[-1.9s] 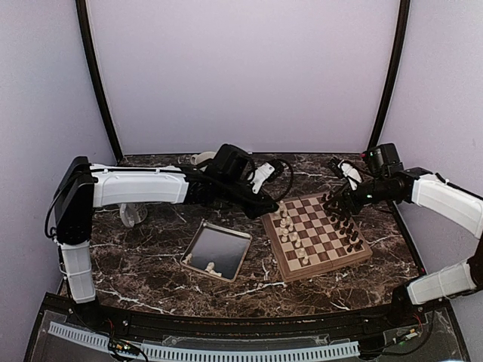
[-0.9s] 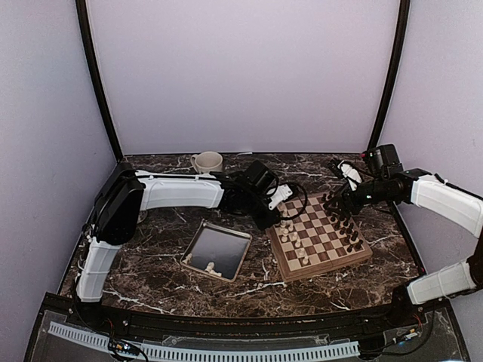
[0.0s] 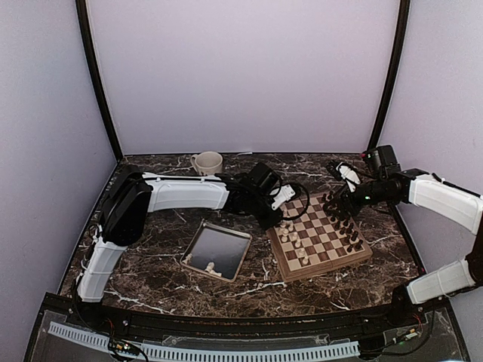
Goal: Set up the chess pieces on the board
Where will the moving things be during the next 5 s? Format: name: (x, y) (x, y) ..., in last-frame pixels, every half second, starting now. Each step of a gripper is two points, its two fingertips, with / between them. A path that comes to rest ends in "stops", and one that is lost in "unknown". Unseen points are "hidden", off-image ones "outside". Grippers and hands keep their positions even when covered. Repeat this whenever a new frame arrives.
white chess knight: (210, 267) (210, 267) (210, 267) (210, 267) (210, 267) (210, 267) hidden hidden hidden hidden (247, 231)
robot's left gripper: (279, 217)/(281, 220) (277, 219)/(281, 226) (262, 223)/(267, 230) (229, 225)/(237, 234) (204, 231)/(216, 241) (202, 258)/(211, 264) (199, 265)/(209, 271) (200, 266)/(206, 269) (216, 252)/(220, 255) (233, 245)/(236, 248) (247, 234)/(250, 238)
robot's right gripper: (324, 208)/(334, 197) (324, 209)/(334, 197) (324, 210)/(334, 197) (322, 209)/(329, 199) (323, 181)/(339, 168) (322, 196)/(338, 181) (322, 198)/(337, 183) (322, 199)/(337, 183) (322, 199)/(337, 183) (312, 202)/(321, 189) (273, 220)/(277, 214)

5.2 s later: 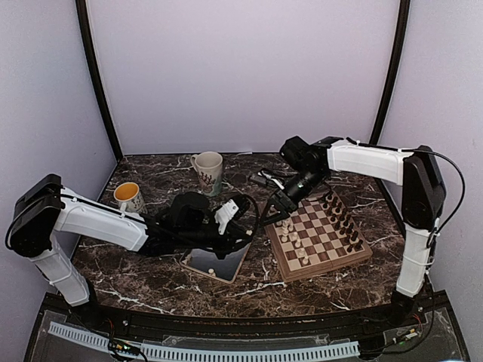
white chess knight: (249, 233) hidden hidden (257, 237) (287, 235) (292, 244) (290, 251) stops
robot's left gripper: (248, 235)/(251, 239) (250, 237)/(252, 241) (249, 237)/(253, 242) (231, 229)/(241, 242) (216, 227)/(229, 239) (208, 226)/(225, 238) (206, 229)/(223, 240) (206, 231)/(223, 242) (206, 232)/(223, 242) (205, 238)/(220, 248) (208, 243)/(219, 251)
robot's right gripper: (261, 225)/(263, 221) (251, 235)/(253, 232) (250, 236)/(250, 235) (259, 231)/(260, 230) (288, 230)/(289, 228) (292, 238)/(292, 236) (290, 247)/(291, 245) (289, 251)/(290, 248) (291, 250)/(291, 247) (290, 253)/(291, 245) (299, 222)/(302, 213)

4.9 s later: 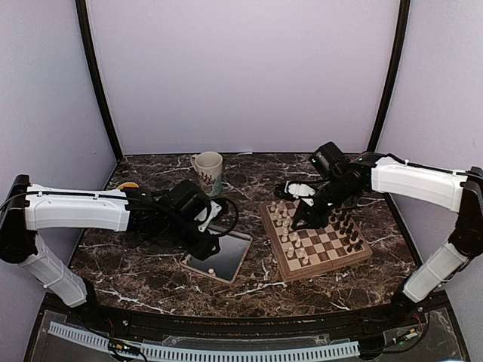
white chess rook: (212, 272) (212, 272) hidden hidden hidden (224, 260) hidden hidden hidden hidden hidden
robot's left gripper: (206, 241)/(218, 251) (206, 261)/(215, 269) (207, 266)/(215, 274) (208, 268)/(213, 274) (207, 269)/(212, 274) (215, 262)/(218, 265) (250, 246)/(253, 248) (290, 251)/(292, 254) (293, 259)/(295, 262) stops
robot's right gripper: (293, 228)/(296, 219) (311, 212)/(316, 203) (311, 212)/(315, 203) (310, 214)/(314, 204) (310, 215)/(314, 206) (310, 215)/(314, 206) (314, 211)/(318, 203) (323, 201)/(329, 194) stops

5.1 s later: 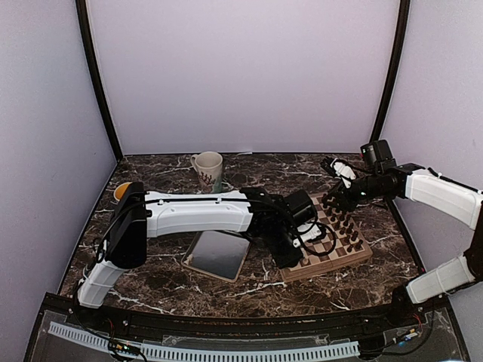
robot's left gripper: (290, 259)/(294, 267) (278, 272)/(279, 274) (279, 272)/(279, 273) (284, 266)/(284, 266) (288, 263)/(288, 263) (291, 263)/(291, 264) (288, 266)/(289, 267) (252, 252)/(254, 255) (193, 245)/(201, 251) (183, 251)/(192, 255) (185, 257)/(192, 260)

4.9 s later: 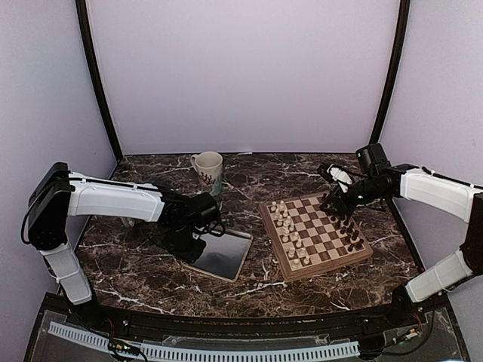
square metal tray: (217, 252) (217, 252) (219, 252) (224, 250) (234, 245) stops
robot's left gripper: (185, 256)/(192, 260) (188, 261)/(195, 264) (190, 261)/(198, 265) (202, 262)/(206, 265) (222, 259)/(226, 263) (215, 259)/(221, 263) (216, 261)/(219, 263) (232, 245)/(235, 248) (251, 237)/(253, 240) stops
robot's right gripper: (321, 208)/(326, 201) (321, 208)/(326, 201) (321, 209)/(326, 201) (321, 209)/(326, 202) (321, 209)/(326, 202) (321, 210)/(326, 203) (321, 210)/(326, 203) (311, 188)/(316, 181) (272, 218)/(275, 214) (258, 231)/(260, 229) (255, 237)/(257, 236)

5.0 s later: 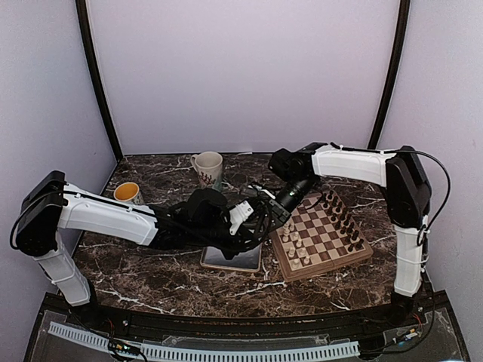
robot's left gripper: (254, 238)/(257, 241) (253, 238)/(255, 242) (251, 235)/(256, 242) (226, 224)/(241, 242) (218, 222)/(234, 238) (217, 225)/(233, 240) (218, 227)/(234, 242) (219, 229)/(235, 244) (220, 229)/(236, 244) (221, 230)/(236, 244) (216, 211)/(235, 226)
robot's right gripper: (255, 237)/(257, 236) (255, 238)/(257, 237) (254, 235)/(255, 235) (258, 229)/(260, 228) (280, 224)/(281, 221) (290, 232)/(291, 229) (290, 235)/(291, 231) (290, 240)/(291, 237) (289, 241)/(290, 238) (288, 243)/(290, 238) (303, 217)/(307, 210)

